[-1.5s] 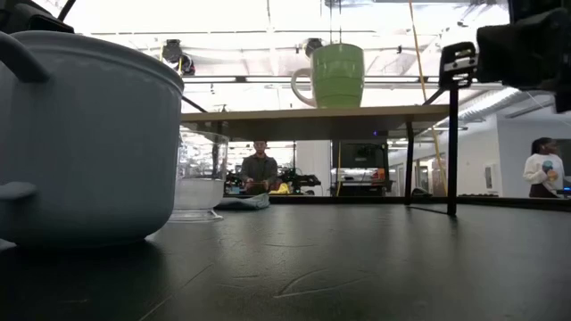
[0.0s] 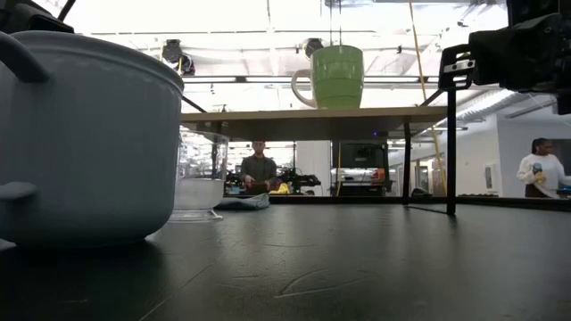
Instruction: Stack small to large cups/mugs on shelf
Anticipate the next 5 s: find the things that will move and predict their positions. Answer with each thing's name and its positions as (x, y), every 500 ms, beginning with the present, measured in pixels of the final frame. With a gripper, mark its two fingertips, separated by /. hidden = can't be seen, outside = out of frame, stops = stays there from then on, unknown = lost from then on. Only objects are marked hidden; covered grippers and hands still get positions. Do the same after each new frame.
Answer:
left gripper: (94, 67)/(94, 73) (95, 63)/(95, 69) (96, 59)/(96, 66) (112, 48)/(113, 54) (139, 31)/(140, 37) (178, 19)/(178, 25) (229, 10)/(229, 16) (267, 3)/(267, 10) (286, 3)/(286, 9) (285, 7)/(284, 13) (300, 0)/(299, 4)
right gripper: (439, 89)/(443, 53) (439, 85)/(445, 48) (439, 81)/(446, 43) (439, 79)/(447, 40) (438, 77)/(448, 39) (439, 78)/(448, 39) (439, 82)/(447, 44) (440, 83)/(447, 45) (443, 74)/(451, 37) (458, 65)/(467, 29) (459, 68)/(468, 31)

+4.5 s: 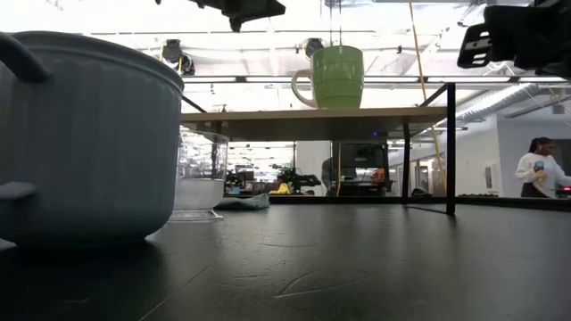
green and white mug: (333, 78) (333, 78) (333, 78) (333, 78) (333, 78) (333, 78) (333, 78) (333, 78) (333, 78) (329, 73) (321, 65)
left gripper: (285, 7)/(284, 13) (300, 0)/(299, 4) (299, 32)/(298, 37) (296, 56)/(294, 63) (296, 68)/(294, 77) (299, 70)/(296, 79) (303, 75)/(302, 85) (308, 82)/(306, 92) (310, 86)/(308, 93) (306, 80)/(304, 86) (300, 68)/(297, 74)
right gripper: (458, 65)/(467, 29) (459, 68)/(468, 31) (459, 74)/(466, 38) (459, 77)/(466, 41) (459, 77)/(466, 41) (459, 77)/(466, 41) (459, 77)/(466, 42) (459, 79)/(465, 43) stops

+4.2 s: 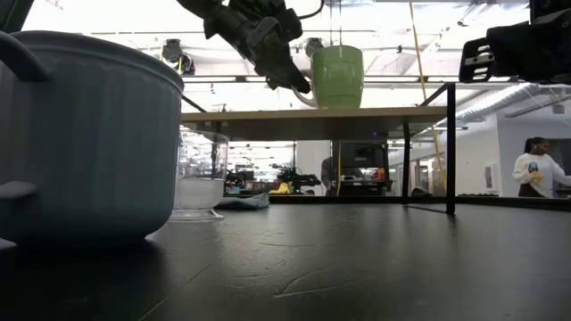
green and white mug: (333, 78) (326, 69) (319, 61) (309, 56) (293, 48) (269, 55) (256, 66) (247, 66) (240, 61) (239, 58) (237, 53)
left gripper: (310, 87)/(308, 93) (304, 75)/(301, 81) (298, 64)/(294, 69) (290, 56)/(286, 61) (274, 45)/(270, 50) (252, 53)/(247, 57) (241, 64)/(236, 68) (233, 64)/(227, 68) (224, 58)/(218, 63) (224, 56)/(218, 60) (224, 51)/(218, 55)

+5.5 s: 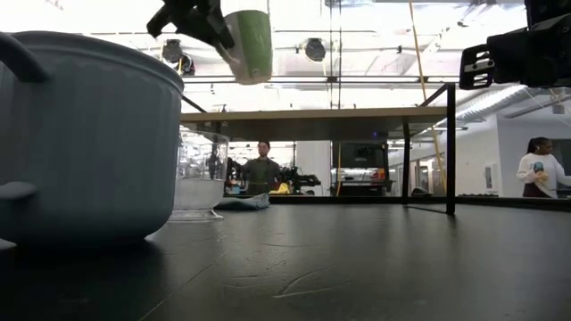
green and white mug: (246, 47) (251, 55) (245, 62) (243, 72) (243, 71) (243, 71) (244, 72) (246, 75) (248, 77) stops
left gripper: (233, 45)/(227, 49) (237, 49)/(230, 52) (231, 57)/(224, 59) (229, 67)/(222, 69) (229, 66)/(222, 68) (229, 65)/(222, 67) (230, 67)/(223, 69) (232, 71)/(225, 73) (234, 74)/(226, 77) stops

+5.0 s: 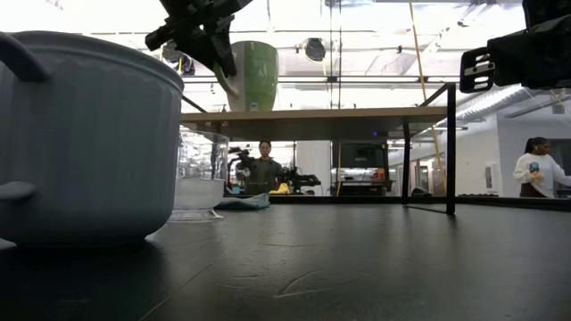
left gripper: (235, 75)/(227, 78) (235, 73)/(227, 76) (236, 73)/(227, 76) (236, 76)/(227, 78) (236, 76)/(227, 79) (239, 75)/(230, 77) (243, 73)/(234, 76) (241, 74)/(232, 76) (241, 78)/(231, 80) (243, 79)/(227, 83) (246, 79)/(223, 85)

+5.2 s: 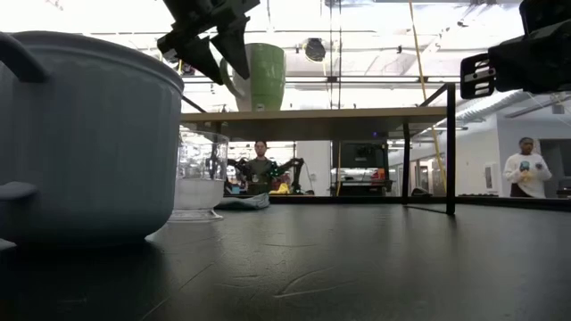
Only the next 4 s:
left gripper: (247, 79)/(222, 85) (241, 56)/(217, 67) (194, 36)/(178, 46) (153, 39)/(146, 44) (141, 49)/(138, 52) (130, 62)/(126, 67) (115, 67)/(111, 72) (110, 63)/(106, 69) (104, 59)/(100, 65)
right gripper: (461, 96)/(462, 60) (461, 96)/(462, 60) (461, 96)/(462, 60) (461, 96)/(462, 60) (461, 96)/(462, 59) (460, 91)/(463, 54) (459, 73)/(466, 37) (459, 69)/(466, 34) (459, 77)/(463, 41)

